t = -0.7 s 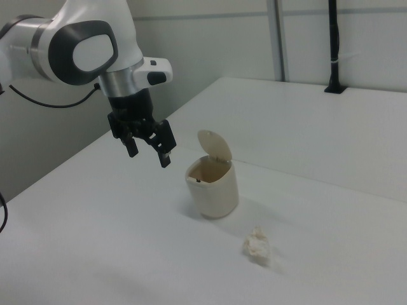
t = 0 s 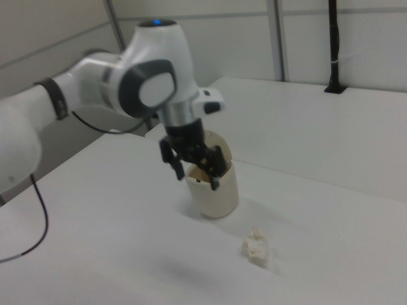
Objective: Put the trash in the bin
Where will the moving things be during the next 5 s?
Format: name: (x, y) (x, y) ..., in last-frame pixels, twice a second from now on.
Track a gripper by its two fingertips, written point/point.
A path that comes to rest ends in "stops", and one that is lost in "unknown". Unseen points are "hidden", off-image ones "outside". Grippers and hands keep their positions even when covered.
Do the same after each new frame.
crumpled white tissue: (256, 247) (256, 247) (256, 247) (257, 246) (257, 234) (232, 203) (207, 171) hidden hidden hidden hidden
gripper: (214, 187)/(183, 178) (263, 224)/(232, 217) (270, 238)/(240, 232) (266, 238)/(248, 235) (261, 227)/(252, 226) (231, 184)/(222, 183) (202, 152)/(193, 151) (200, 145)/(181, 144) (200, 152)/(171, 149) (159, 150)/(131, 145) (144, 148)/(117, 144)

